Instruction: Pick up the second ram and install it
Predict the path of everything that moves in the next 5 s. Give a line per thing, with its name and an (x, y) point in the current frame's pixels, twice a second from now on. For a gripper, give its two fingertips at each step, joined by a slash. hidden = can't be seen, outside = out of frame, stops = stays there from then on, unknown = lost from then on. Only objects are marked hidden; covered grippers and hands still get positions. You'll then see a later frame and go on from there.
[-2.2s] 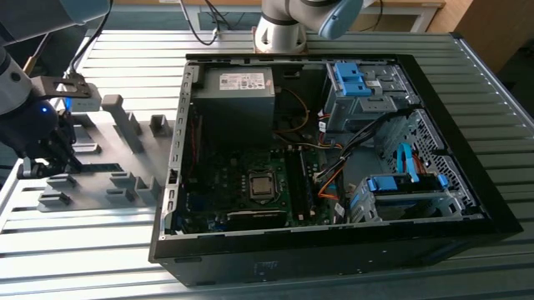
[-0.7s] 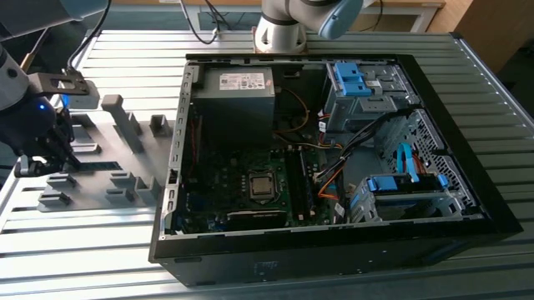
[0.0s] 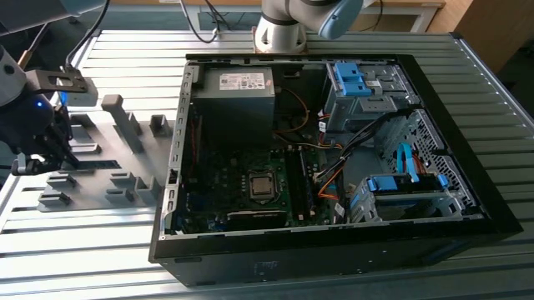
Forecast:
green RAM stick: (92, 165) (91, 164) (90, 163) (90, 162) (89, 162) (88, 161) (87, 160) (86, 159) stops
gripper: (75, 170)/(74, 172) (74, 169)/(73, 171) (73, 168)/(72, 170) (73, 168)/(72, 170) (72, 168)/(72, 170) (71, 166)/(70, 169) (70, 165)/(69, 168) (69, 165)/(69, 167) stops

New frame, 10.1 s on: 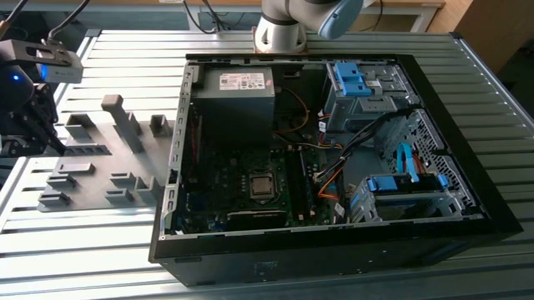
green RAM stick: (79, 150) (78, 149) (78, 149) (77, 148) (76, 147) (75, 145) (74, 144) (73, 144) stops
gripper: (61, 157)/(60, 159) (61, 156)/(60, 159) (60, 155)/(59, 158) (59, 154)/(58, 157) (58, 153)/(57, 156) (56, 152)/(56, 154) (56, 151)/(55, 154) (55, 151)/(54, 153) (54, 150)/(53, 152) stops

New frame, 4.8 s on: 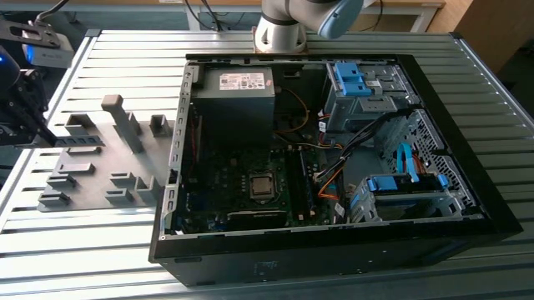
green RAM stick: (70, 141) (69, 140) (68, 139) (67, 137) (65, 136) (64, 134) (62, 132) (60, 129) (59, 126) (56, 123) (54, 120)
gripper: (52, 148)/(51, 150) (51, 147)/(50, 149) (50, 146)/(49, 148) (48, 144)/(47, 146) (47, 143)/(46, 145) (45, 141)/(44, 144) (44, 140)/(43, 142) (41, 137)/(40, 140) (38, 134)/(37, 137) (35, 132)/(34, 134) (32, 129)/(31, 131)

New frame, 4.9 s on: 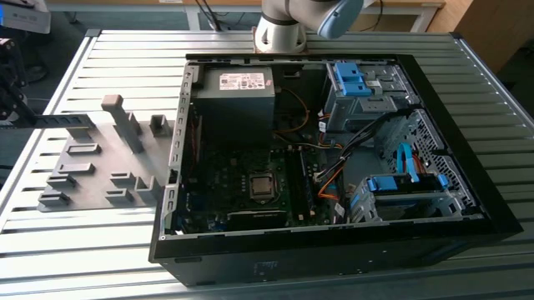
green RAM stick: (54, 121) (51, 118) (47, 114) (43, 109) (39, 106) (36, 102) (33, 99) (31, 95) (28, 92) (26, 89) (26, 88)
gripper: (33, 129)/(32, 132) (30, 126)/(28, 129) (25, 122)/(24, 124) (22, 118)/(20, 121) (18, 115)/(17, 118) (15, 112)/(13, 114) (12, 109)/(10, 111) (8, 106)/(7, 108) (5, 103)/(4, 105) (2, 99)/outside outside

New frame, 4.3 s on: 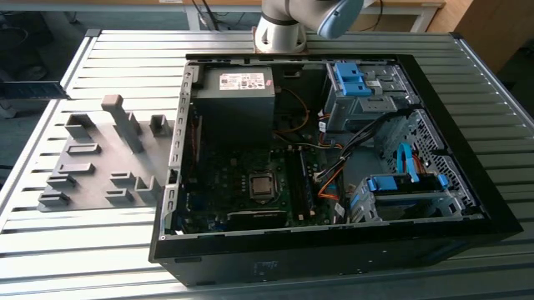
green RAM stick: (27, 90) (26, 88) (25, 87) (24, 85) (26, 85) (28, 85) (30, 85) (31, 85) (33, 85) stops
gripper: (3, 101)/(2, 103) outside outside outside (0, 96)/outside (2, 96)/outside (5, 96)/(4, 98) (8, 95)/(6, 98) (10, 95)/(8, 98) stops

